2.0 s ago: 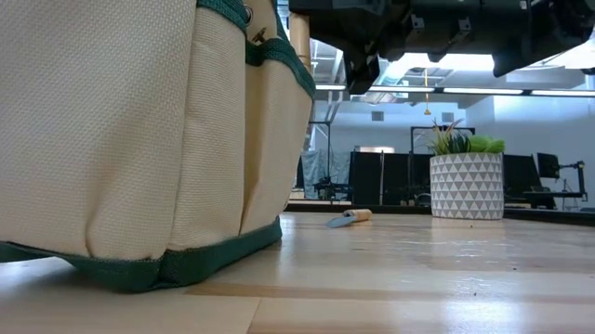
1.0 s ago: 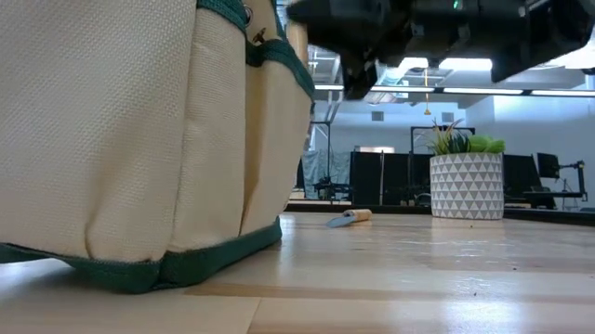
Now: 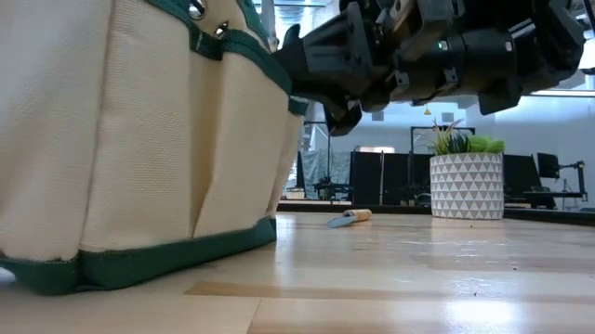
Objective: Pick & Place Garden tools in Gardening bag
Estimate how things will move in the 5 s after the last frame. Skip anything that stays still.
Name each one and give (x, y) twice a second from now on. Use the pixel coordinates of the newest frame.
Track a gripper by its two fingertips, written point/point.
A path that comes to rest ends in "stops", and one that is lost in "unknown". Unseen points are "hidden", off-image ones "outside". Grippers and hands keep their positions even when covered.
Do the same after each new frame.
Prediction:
wide trowel with wooden handle: (273, 45) (290, 42) (301, 41) (304, 42) (303, 50) (302, 64) (302, 70) (301, 77) stops
robot's right gripper: (267, 68)/(266, 76) (269, 74)/(268, 89) (301, 25)/(292, 58) outside outside outside outside (390, 40)/(402, 53) (359, 155)/(380, 167) (351, 186)/(373, 195) (350, 186)/(373, 195)

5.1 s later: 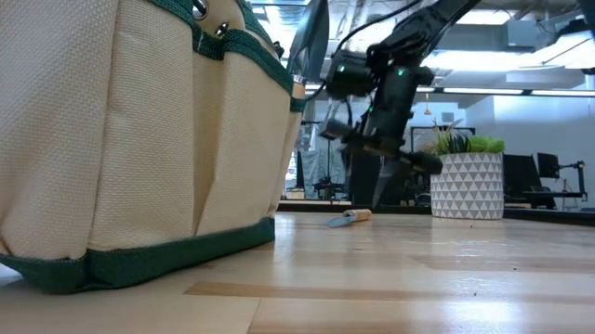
narrow trowel with wooden handle: (350, 218) (344, 219) (351, 219) (378, 221) (382, 221) (389, 221) (404, 219) (398, 75) hidden hidden hidden
robot's right gripper: (350, 194)/(374, 202) (338, 202)/(358, 208) (362, 208)/(379, 211) (374, 195)/(397, 198) (369, 202)/(392, 205) (374, 214)/(395, 217) (385, 216)/(391, 217) (353, 94)/(357, 98) outside outside outside

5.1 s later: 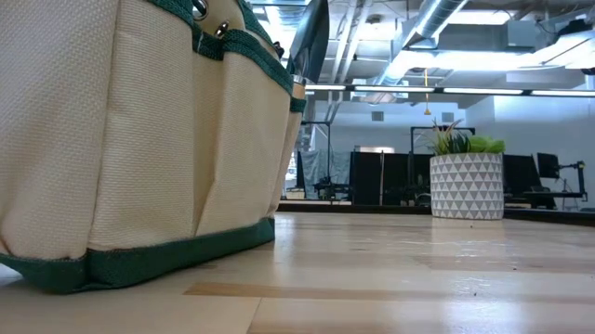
narrow trowel with wooden handle: hidden (286, 5) (270, 5) (262, 12) (271, 31) (265, 39) (261, 50) (279, 64) (284, 74) stops

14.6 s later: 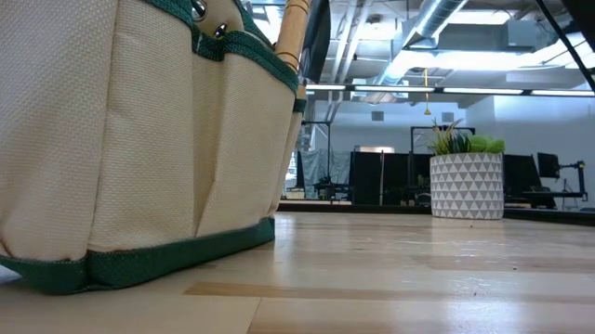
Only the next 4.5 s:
robot's right gripper: outside outside outside outside outside outside outside/(92, 28) outside outside outside

